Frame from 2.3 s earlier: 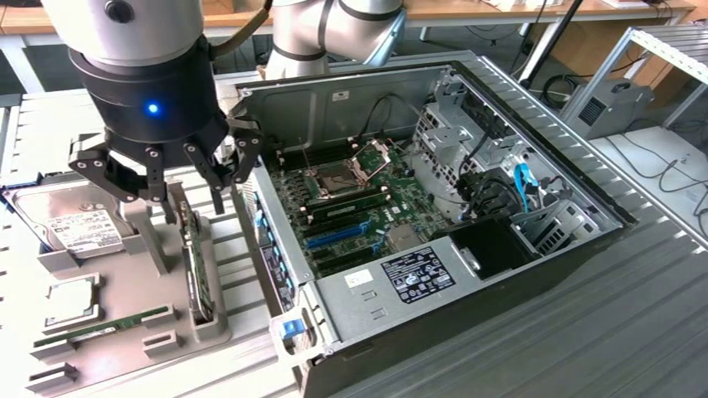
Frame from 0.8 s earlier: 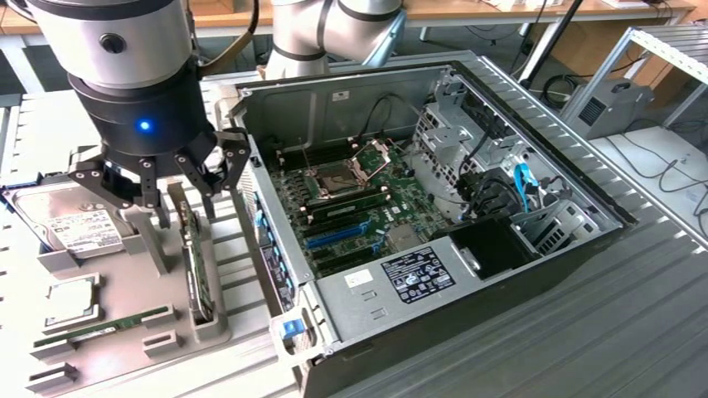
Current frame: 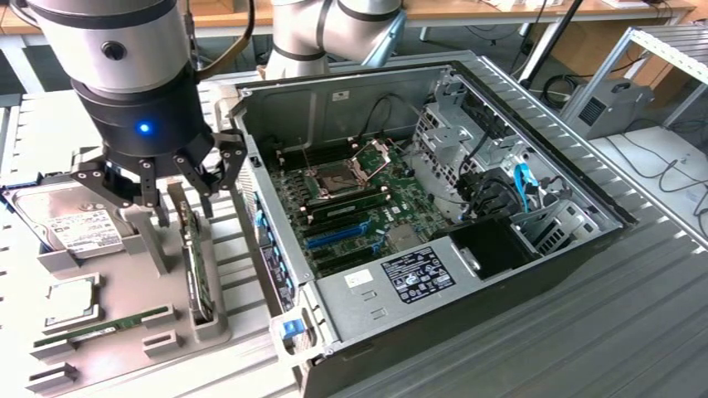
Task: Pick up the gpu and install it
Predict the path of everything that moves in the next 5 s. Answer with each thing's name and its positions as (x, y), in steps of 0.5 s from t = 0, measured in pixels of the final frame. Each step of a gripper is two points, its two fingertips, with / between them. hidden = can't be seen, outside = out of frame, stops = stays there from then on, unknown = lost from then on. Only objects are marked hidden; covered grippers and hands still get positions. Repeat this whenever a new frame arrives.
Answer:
gripper: (208, 212)/(169, 220) (207, 212)/(169, 220) (208, 215)/(171, 223) (209, 220)/(172, 227) (209, 224)/(173, 232) (209, 230)/(174, 238) (209, 234)/(174, 241) (209, 238)/(174, 245) (209, 241)/(175, 249) (209, 245)/(175, 253) (210, 250)/(176, 258)

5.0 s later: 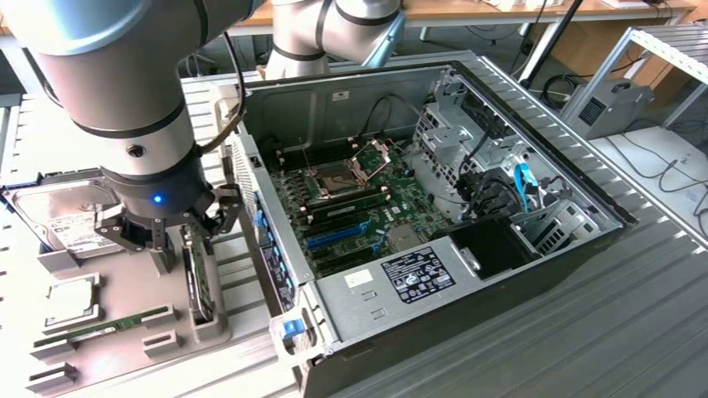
gripper: (210, 250)/(176, 258) (211, 253)/(177, 261) (211, 255)/(178, 263) (212, 257)/(179, 265) (212, 258)/(179, 266) (212, 258)/(179, 266) (206, 260)/(186, 265) stops

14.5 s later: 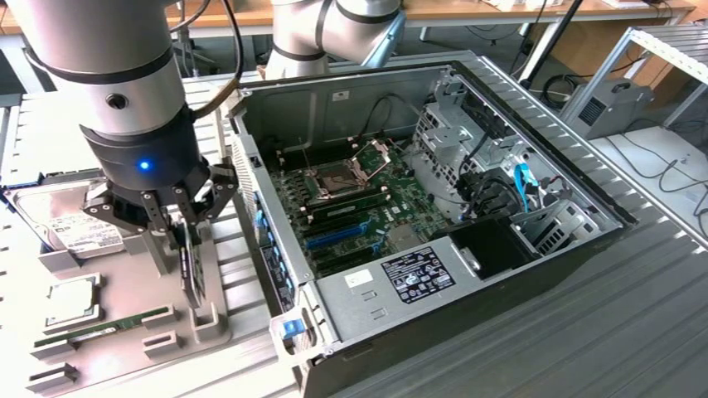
graphics card: (189, 252) (189, 251) (189, 250) (188, 249) (187, 248) (187, 246) (186, 244) (185, 243) stops
gripper: (196, 239)/(180, 243) (195, 238)/(180, 241) (195, 237)/(179, 240) (194, 235)/(179, 239) (194, 234)/(178, 237) (193, 232)/(177, 235) (193, 230)/(177, 233) (192, 228)/(176, 232) stops

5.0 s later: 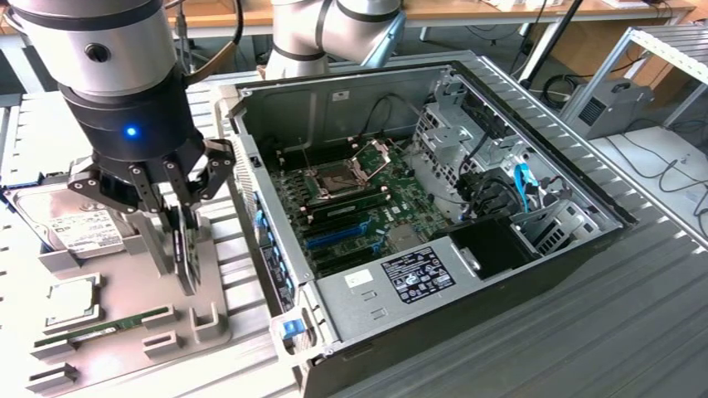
graphics card: (184, 239) (183, 236) (182, 234) (182, 231) (181, 229) (180, 227) (180, 224) (179, 221) (179, 219) stops
gripper: (190, 223)/(174, 226) (190, 220)/(173, 224) (189, 218)/(172, 221) (188, 215)/(171, 219) (187, 213)/(170, 217) (187, 211)/(169, 214) (186, 207)/(168, 211) (185, 205)/(167, 208) (185, 204)/(167, 207) stops

